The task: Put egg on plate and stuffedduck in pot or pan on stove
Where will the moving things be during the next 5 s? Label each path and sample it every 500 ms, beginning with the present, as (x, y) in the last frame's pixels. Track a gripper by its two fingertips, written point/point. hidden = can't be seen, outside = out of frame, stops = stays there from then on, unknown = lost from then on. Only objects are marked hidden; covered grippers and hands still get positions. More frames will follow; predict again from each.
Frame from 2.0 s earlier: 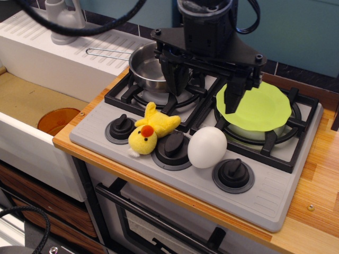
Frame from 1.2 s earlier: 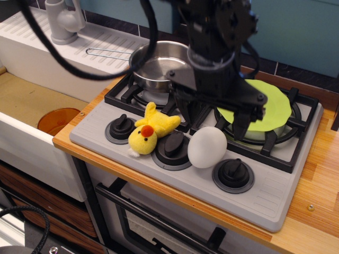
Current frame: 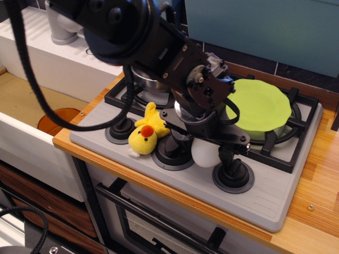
white egg: (207, 147) (210, 138) (223, 113) (242, 87) (244, 80) (251, 93) (257, 106) (259, 111) (257, 110) (260, 109) (280, 98)
black robot gripper: (185, 150)/(227, 163) (187, 142)/(230, 154) (199, 117)/(244, 129) (219, 92)/(262, 103) (221, 86)/(263, 95) (216, 85)/(260, 97) (211, 85)/(257, 98) (200, 80)/(246, 95) (184, 72)/(230, 88) (168, 67)/(213, 82) (150, 74)/(195, 89)

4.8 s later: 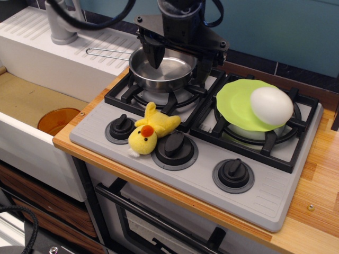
white egg: (272, 106) (280, 97) stops
yellow stuffed duck: (151, 130) (151, 130) (151, 130) (151, 130) (150, 130) (151, 117) (155, 59) (157, 33) (161, 50) (163, 66) (162, 66)
black robot gripper: (156, 68)/(200, 84) (141, 87)/(185, 101) (125, 110)/(167, 122) (123, 122)/(160, 133) (130, 127)/(159, 136) (133, 115)/(159, 124) (138, 54)/(165, 63) (142, 30)/(166, 38) (141, 35)/(172, 44) (150, 45)/(190, 54) (169, 53)/(213, 62)

